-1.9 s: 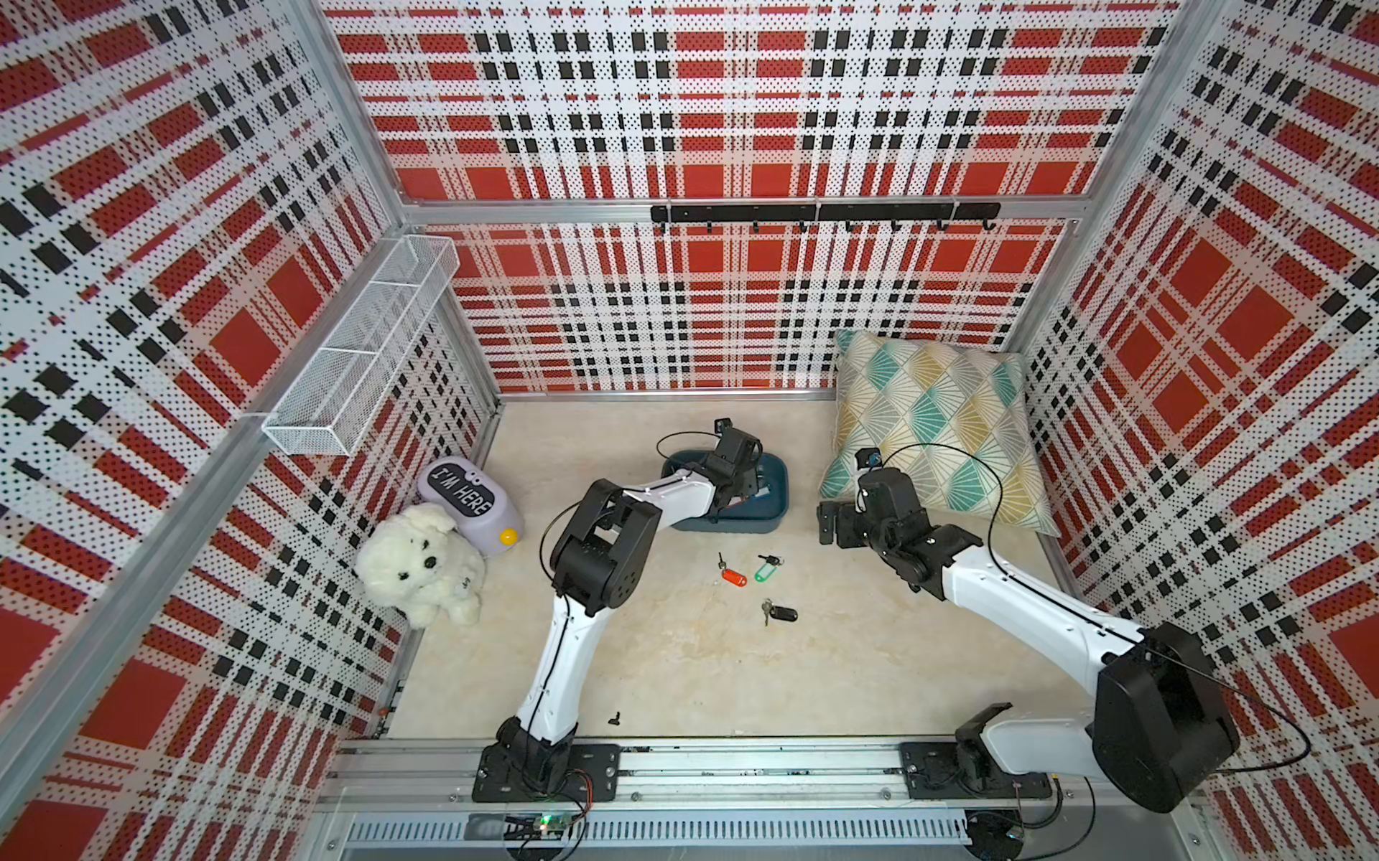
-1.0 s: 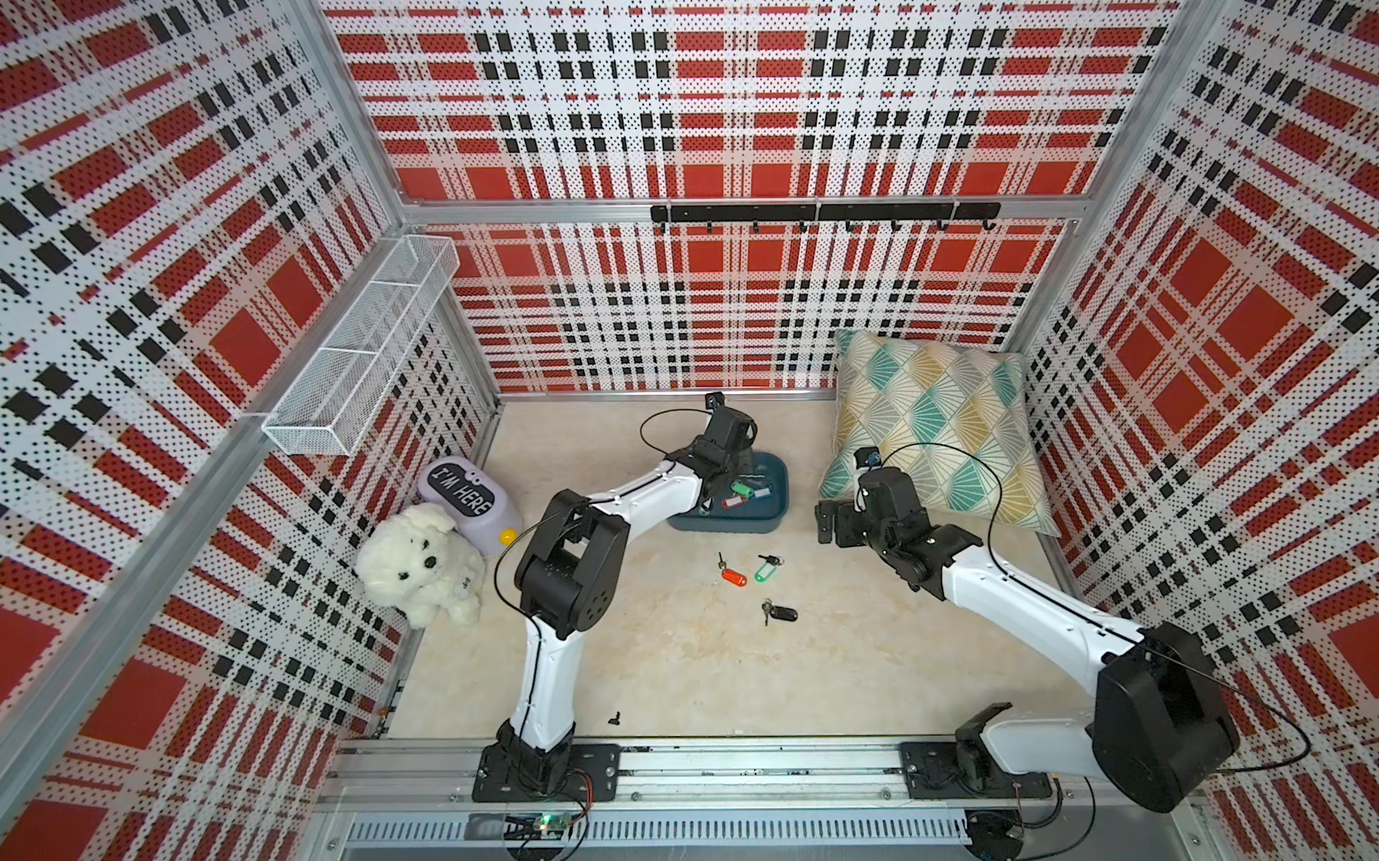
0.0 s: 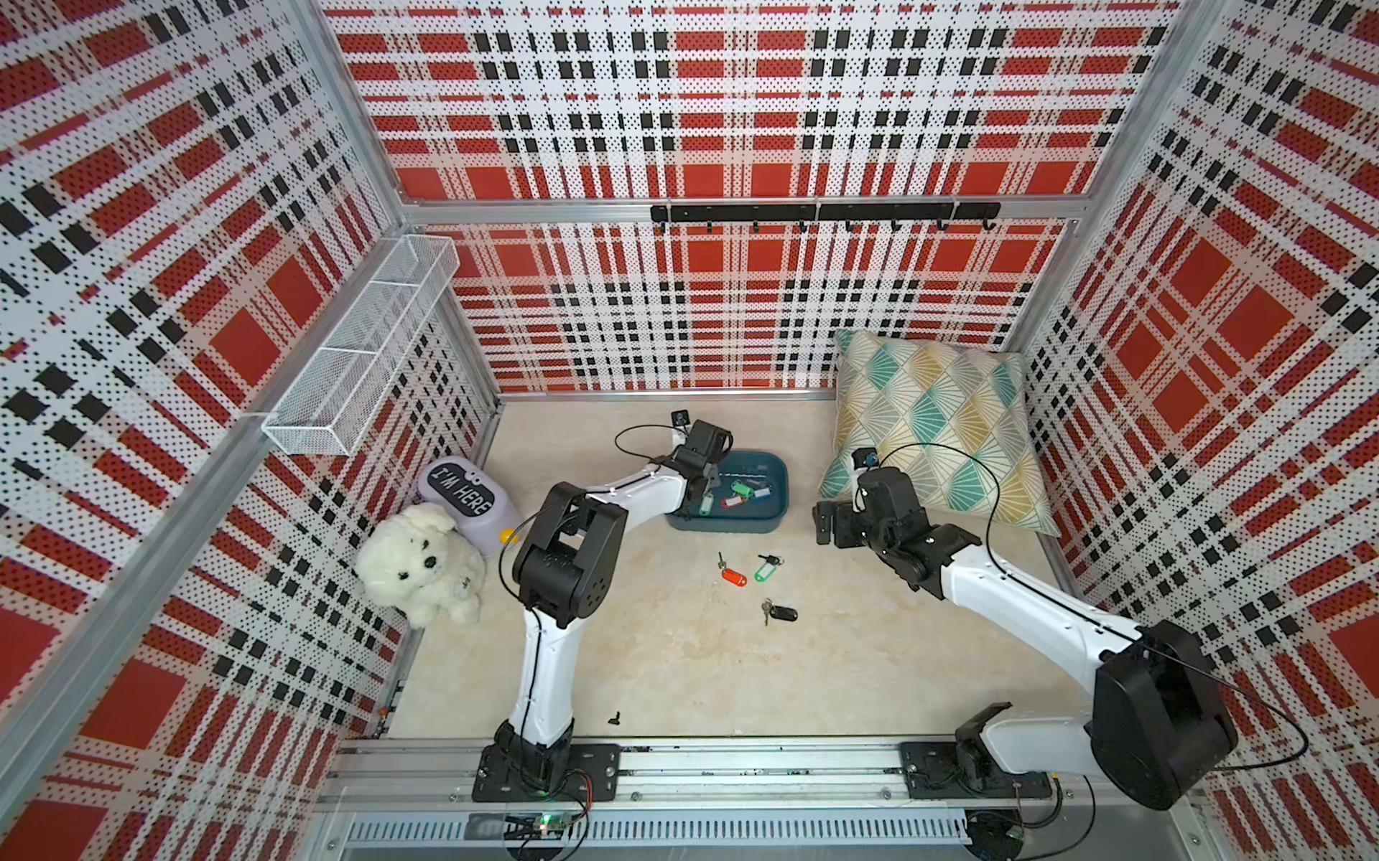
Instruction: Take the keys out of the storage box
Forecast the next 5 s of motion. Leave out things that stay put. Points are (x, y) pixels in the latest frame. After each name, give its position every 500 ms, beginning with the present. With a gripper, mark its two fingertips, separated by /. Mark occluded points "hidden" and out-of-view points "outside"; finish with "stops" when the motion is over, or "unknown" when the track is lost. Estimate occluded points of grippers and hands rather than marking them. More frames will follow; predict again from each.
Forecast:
robot's left gripper: (679, 470)/(700, 466) (675, 471)/(697, 466) (670, 471)/(694, 467) (676, 474)/(701, 470) (702, 469)/(729, 466) (699, 480)/(733, 480) (694, 490)/(720, 490) (717, 471)/(732, 471) (715, 471)/(737, 470) (717, 482)/(733, 482) (725, 481)/(725, 481)

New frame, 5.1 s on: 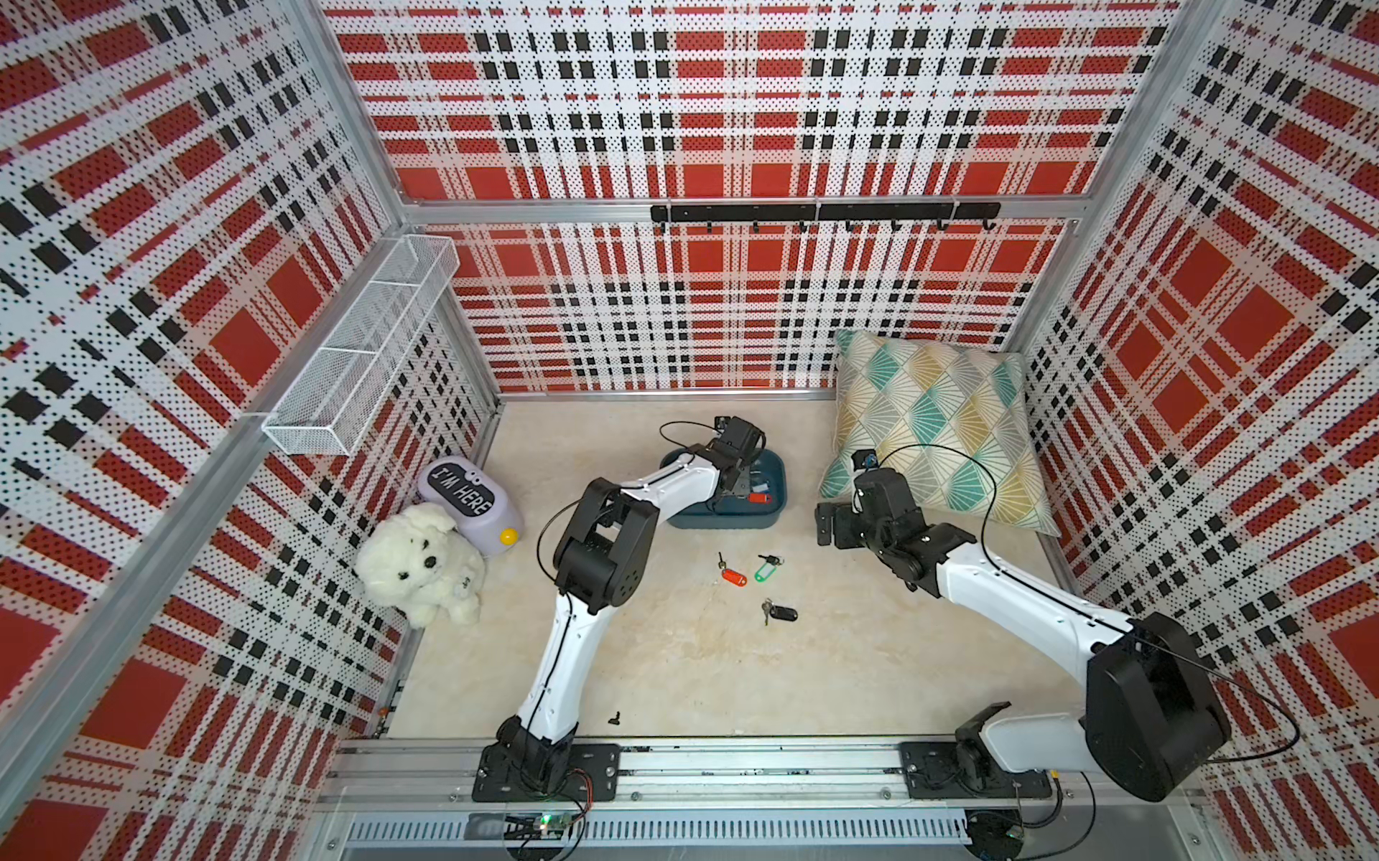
key with mint green tag: hidden (737, 478) hidden hidden hidden hidden (700, 570) stops
robot's left gripper: (724, 479)/(725, 479) (721, 456)/(722, 456) (721, 496)/(722, 496) (699, 550)/(700, 550) (691, 564)/(692, 564) (666, 549)/(692, 547) (602, 514)/(651, 498) (591, 511)/(635, 494) stops
robot's right gripper: (818, 513)/(870, 509) (817, 513)/(869, 509) (813, 512)/(863, 508) (796, 524)/(847, 516) (800, 523)/(852, 516) (796, 522)/(847, 514) (712, 506)/(758, 491) (705, 495)/(745, 485) (715, 485)/(744, 481) (724, 483)/(734, 482) (731, 482)/(733, 482)

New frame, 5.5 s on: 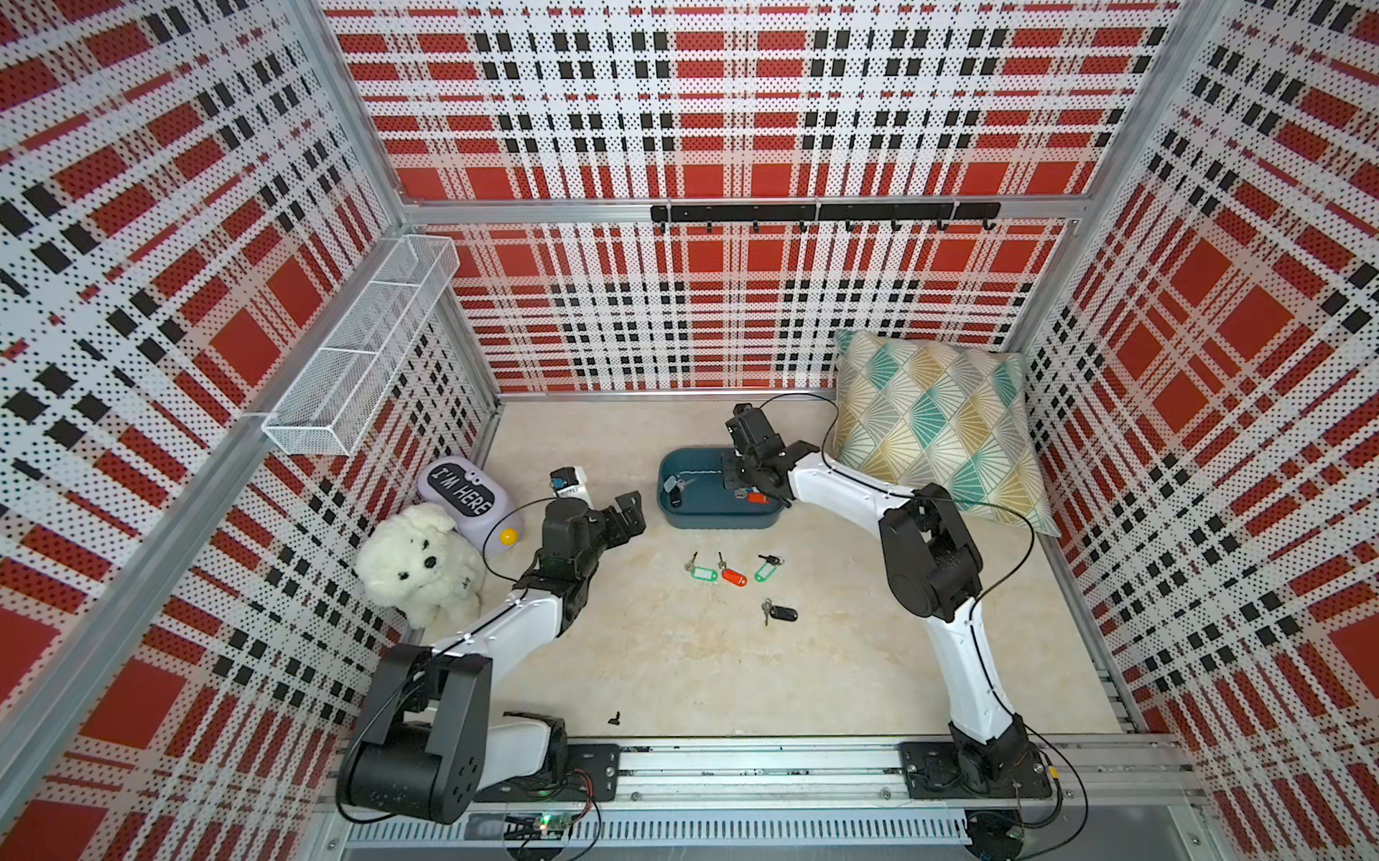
robot's right gripper: (734, 467)/(736, 467) (717, 471)/(744, 469) (722, 475)/(736, 476) (728, 473)/(730, 473) (729, 465)/(731, 465) (737, 449)/(739, 449) (717, 579)/(719, 578) (736, 620)/(738, 619) (724, 601)/(748, 583) (701, 529)/(739, 497) (699, 521)/(714, 505)

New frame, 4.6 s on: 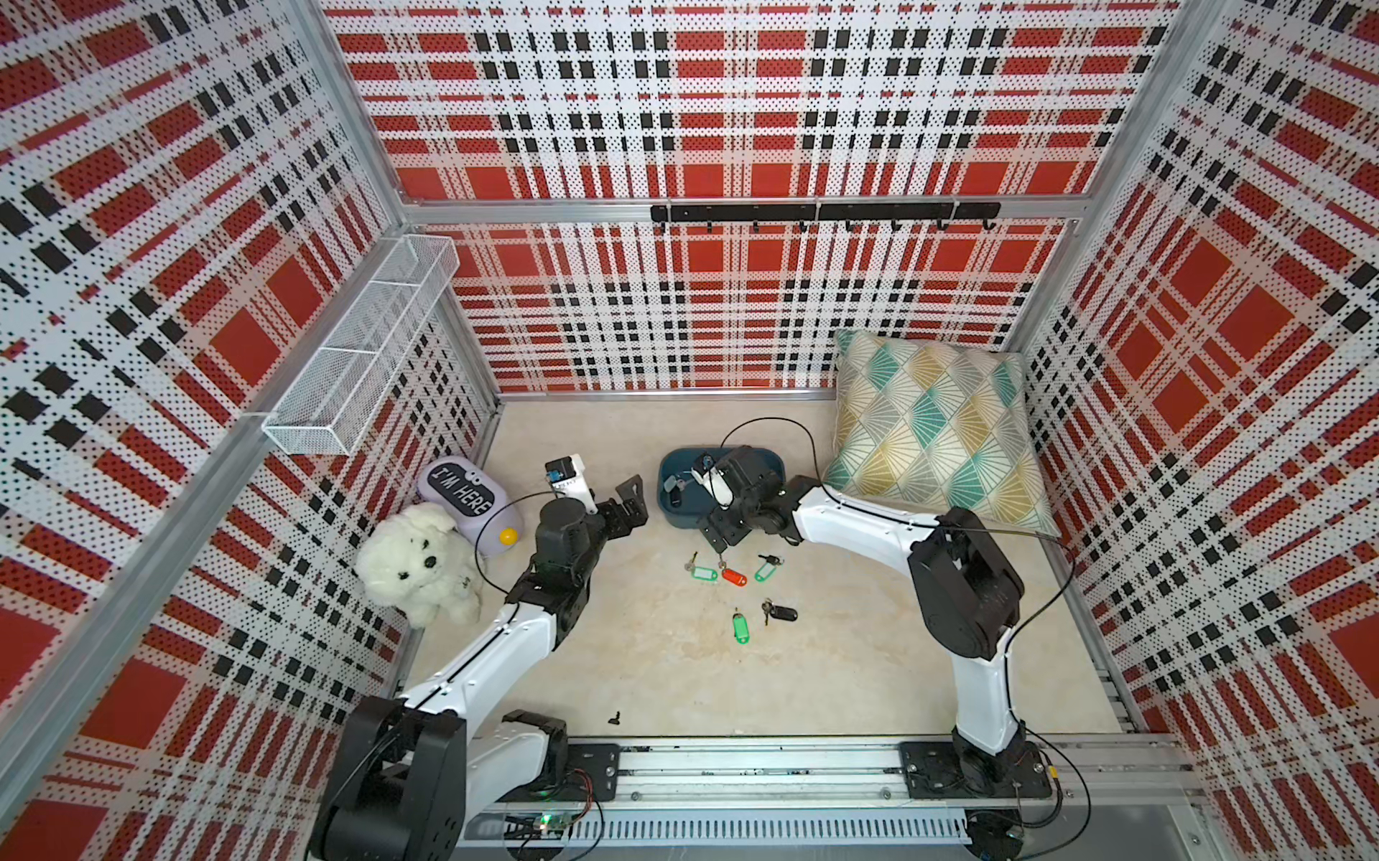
key with black and white tag: (677, 489) (677, 489) hidden hidden hidden hidden hidden (717, 467) stops
robot's left gripper: (591, 493)/(637, 479) (588, 493)/(634, 480) (587, 494)/(634, 480) (585, 493)/(632, 479) (584, 494)/(631, 479) (584, 494)/(631, 480) (596, 496)/(641, 482) (630, 463)/(669, 449) (652, 467)/(687, 455) (664, 471)/(700, 461) (673, 478)/(710, 469)
robot's right gripper: (701, 532)/(736, 500) (696, 521)/(709, 507) (695, 506)/(698, 502) (687, 473)/(689, 471) (694, 455)/(697, 454) (696, 496)/(699, 492) (712, 511)/(741, 478) (741, 512)/(788, 504) (737, 505)/(784, 502) (735, 493)/(780, 492) (755, 498)/(802, 501)

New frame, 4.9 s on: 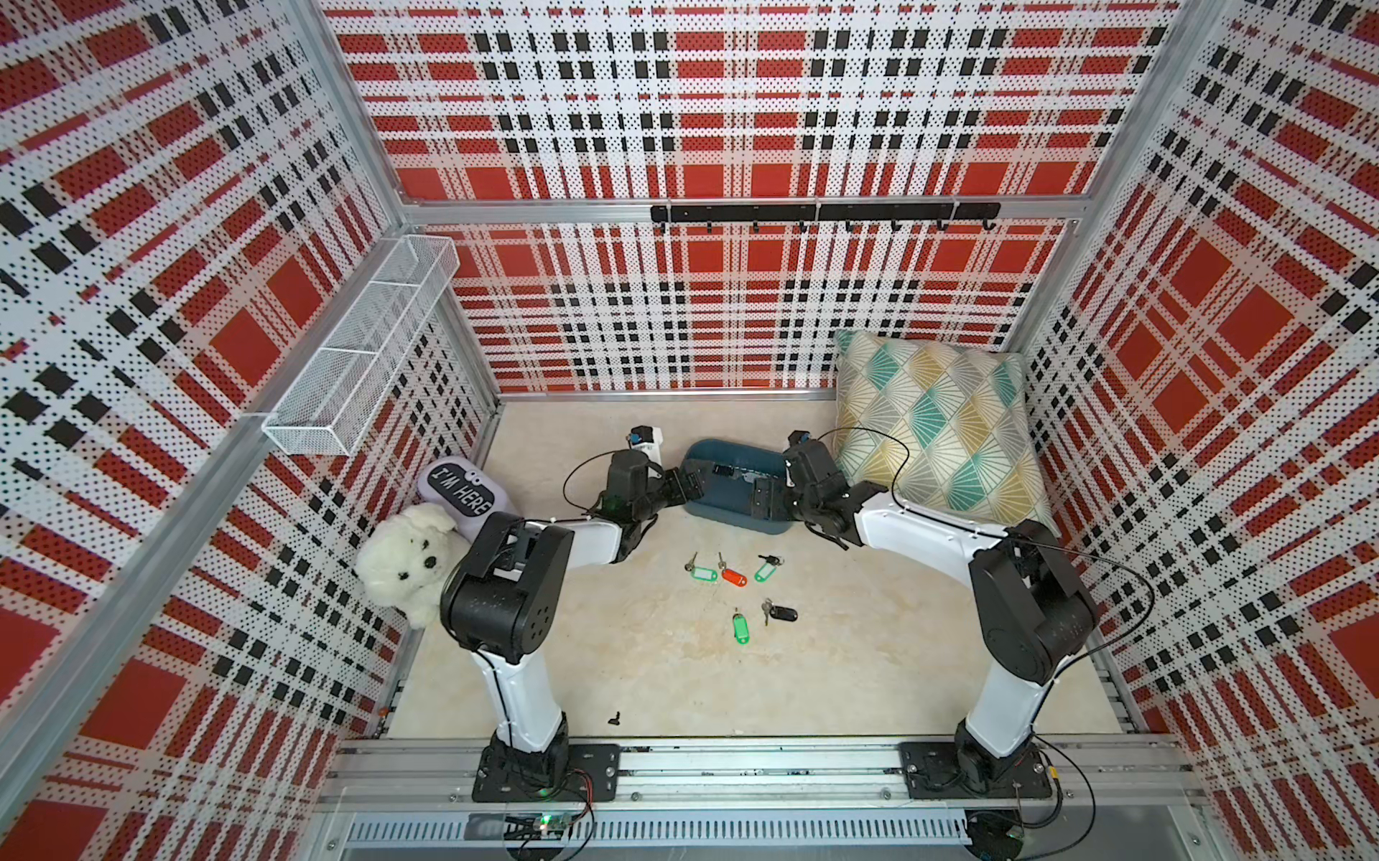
robot's left gripper: (675, 475)/(712, 466) (668, 486)/(706, 477) (665, 499)/(703, 490) (618, 498)/(658, 482) (600, 509)/(642, 491) (597, 513)/(640, 495) (597, 512)/(640, 494) (596, 512)/(640, 495) (596, 513)/(640, 495) (596, 510)/(639, 493) (616, 504)/(660, 490)
robot's right gripper: (750, 496)/(798, 498) (762, 500)/(808, 505) (747, 478)/(790, 477) (761, 456)/(803, 451) (707, 451)/(732, 445) (702, 449)/(724, 444) (710, 459)/(720, 457) (710, 456)/(712, 456) (712, 429)/(714, 429) (720, 447)/(722, 447) (756, 544)/(759, 542)

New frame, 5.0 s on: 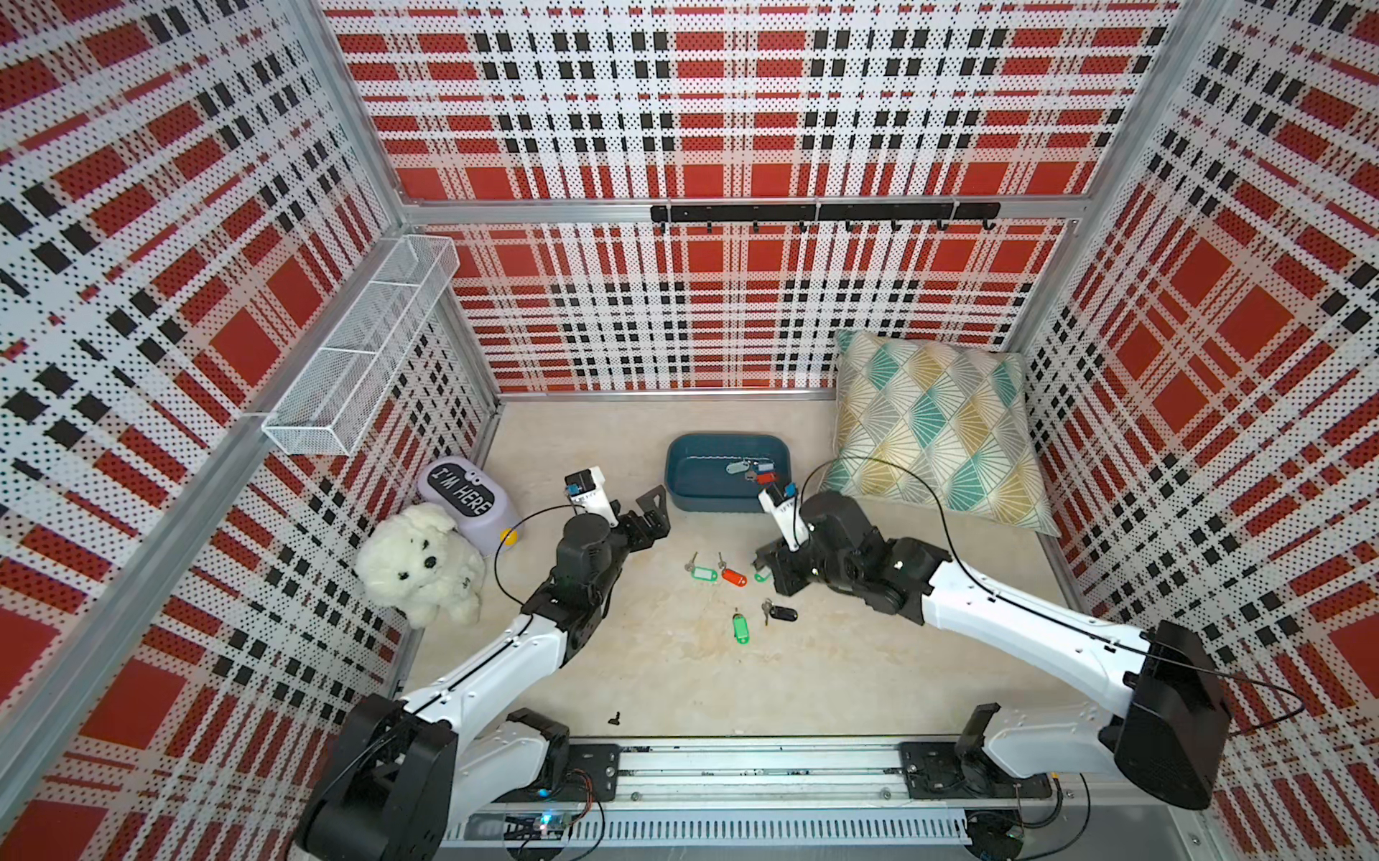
robot's left gripper: (618, 503)/(662, 490) (649, 491)/(694, 480) (681, 469)/(728, 461) (710, 440)/(759, 434) (718, 451)/(756, 446) (733, 457)/(760, 453) (739, 459)/(757, 457) (751, 460)/(754, 459) (755, 443)/(756, 442) (725, 465)/(726, 465) (708, 571)/(709, 571)
robot's right gripper: (757, 556)/(759, 555) (777, 659)/(779, 657) (784, 677)/(807, 663) (813, 520)/(873, 508) (841, 496)/(901, 494) stops

